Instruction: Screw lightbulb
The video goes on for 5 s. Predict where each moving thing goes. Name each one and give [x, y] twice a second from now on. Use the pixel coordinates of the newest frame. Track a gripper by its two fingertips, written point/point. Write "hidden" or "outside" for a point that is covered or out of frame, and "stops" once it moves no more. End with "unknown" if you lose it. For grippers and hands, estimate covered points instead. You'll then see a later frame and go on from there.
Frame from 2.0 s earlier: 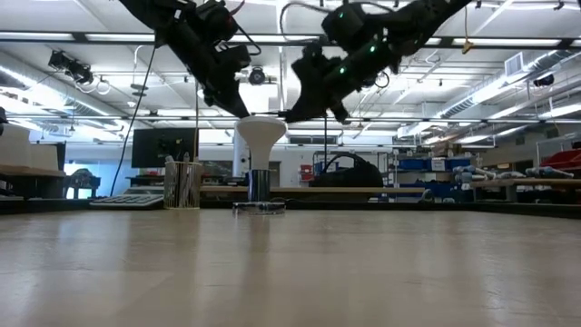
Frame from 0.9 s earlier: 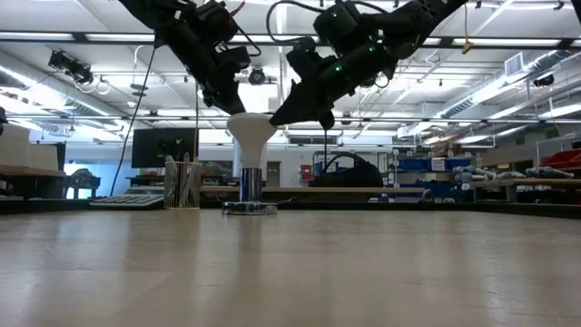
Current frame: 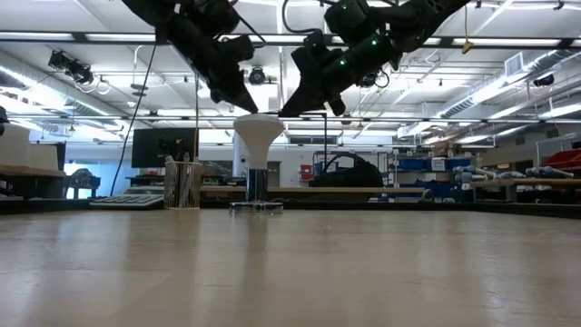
robot's left gripper: [257, 111]/[257, 111] [257, 116]/[257, 116] [258, 118]/[258, 118] [258, 118]/[258, 118] [262, 115]/[262, 115] [262, 93]/[262, 93] [242, 73]/[242, 73] [224, 110]/[224, 110] [217, 147]/[217, 147] [233, 169]/[233, 169] [243, 144]/[243, 144]
robot's right gripper: [283, 111]/[284, 111] [283, 123]/[283, 123] [274, 109]/[274, 109] [284, 116]/[285, 116] [285, 114]/[286, 115] [293, 98]/[293, 98] [307, 96]/[308, 96] [312, 106]/[312, 106] [320, 123]/[320, 123] [316, 134]/[316, 134] [292, 140]/[292, 140]

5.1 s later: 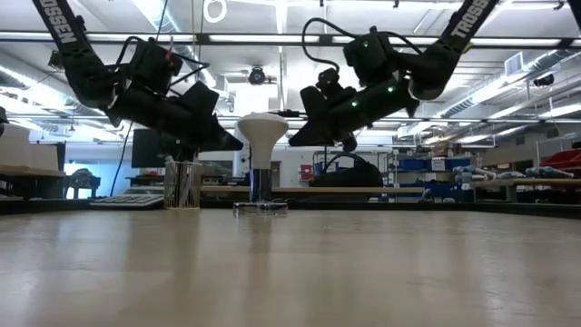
white light bulb: [261, 141] [270, 133] [272, 132] [274, 133] [277, 140] stops
chrome lamp socket base: [260, 194] [265, 186] [269, 187] [272, 189] [274, 194] stops
robot's left gripper: [244, 144]/[244, 144] [254, 129]/[254, 129] [255, 126]/[255, 126] [258, 128]/[258, 128] [253, 142]/[253, 142] [258, 131]/[258, 131] [251, 105]/[251, 105] [234, 77]/[234, 77] [220, 68]/[220, 68] [219, 78]/[219, 78] [216, 93]/[216, 93]
robot's right gripper: [290, 143]/[290, 143] [286, 132]/[287, 132] [292, 118]/[292, 118] [296, 129]/[296, 129] [303, 140]/[303, 141] [318, 112]/[318, 112] [343, 85]/[343, 85] [350, 84]/[350, 84] [373, 89]/[373, 89] [380, 94]/[380, 94] [378, 89]/[378, 90]

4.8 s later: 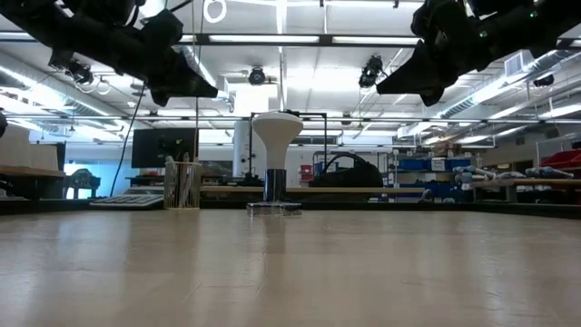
robot's left gripper: [217, 91]/[217, 91] [216, 92]/[216, 92] [219, 84]/[219, 84] [249, 66]/[249, 66] [284, 74]/[284, 74] [284, 96]/[284, 96] [277, 111]/[277, 111] [275, 114]/[275, 114] stops
robot's right gripper: [378, 90]/[378, 90] [378, 89]/[378, 90] [378, 89]/[378, 90] [364, 98]/[365, 98] [349, 80]/[349, 80] [301, 81]/[301, 81] [286, 108]/[287, 108] [296, 121]/[296, 121] [304, 121]/[305, 121] [291, 113]/[292, 113] [298, 121]/[298, 121]

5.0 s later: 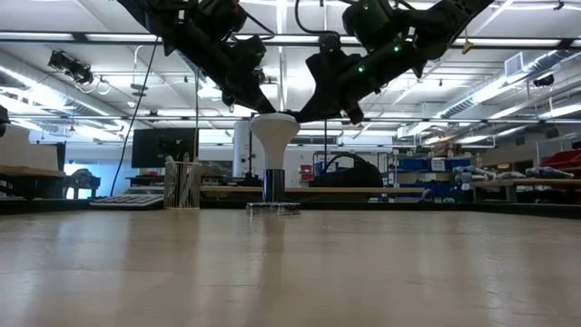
robot's right gripper: [298, 121]/[298, 121] [298, 101]/[299, 102] [288, 117]/[288, 117] [303, 126]/[304, 126] [284, 107]/[284, 107] [293, 127]/[293, 128] [293, 113]/[294, 113] [289, 113]/[289, 113] [296, 120]/[296, 120] [297, 118]/[297, 119] [284, 105]/[285, 105]

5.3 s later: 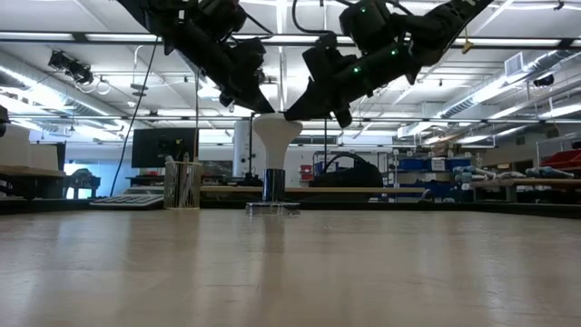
robot's left gripper: [273, 114]/[273, 114] [270, 118]/[270, 118] [272, 109]/[272, 109] [277, 103]/[277, 103] [265, 115]/[265, 115] [268, 113]/[268, 113] [275, 104]/[275, 104] [271, 112]/[271, 112] [277, 113]/[277, 113] [280, 101]/[280, 101] [272, 112]/[272, 112]
robot's right gripper: [286, 117]/[287, 118] [296, 125]/[297, 125] [295, 109]/[295, 109] [287, 106]/[287, 107] [286, 125]/[286, 125] [298, 131]/[299, 132] [290, 105]/[290, 105] [291, 120]/[291, 121] [302, 127]/[302, 127] [298, 110]/[298, 110] [290, 105]/[290, 106]

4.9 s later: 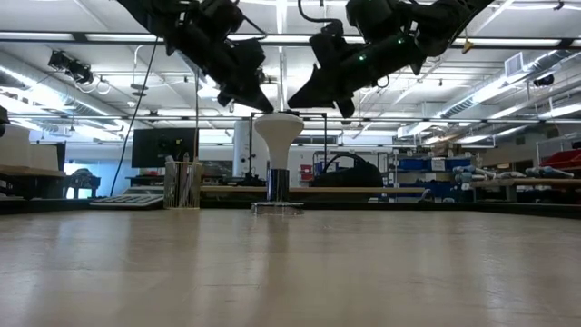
robot's left gripper: [273, 109]/[273, 109] [273, 117]/[273, 117] [273, 118]/[273, 118] [272, 118]/[272, 118] [272, 119]/[272, 119] [280, 104]/[280, 104] [273, 108]/[273, 108] [274, 119]/[274, 119] [273, 121]/[273, 121] [275, 103]/[275, 103] [271, 112]/[271, 112]
robot's right gripper: [289, 104]/[290, 105] [296, 114]/[296, 115] [302, 112]/[303, 113] [293, 122]/[293, 123] [302, 129]/[303, 130] [306, 132]/[307, 132] [295, 117]/[295, 118] [297, 119]/[298, 119] [306, 126]/[307, 126] [311, 128]/[311, 129] [299, 122]/[300, 123]

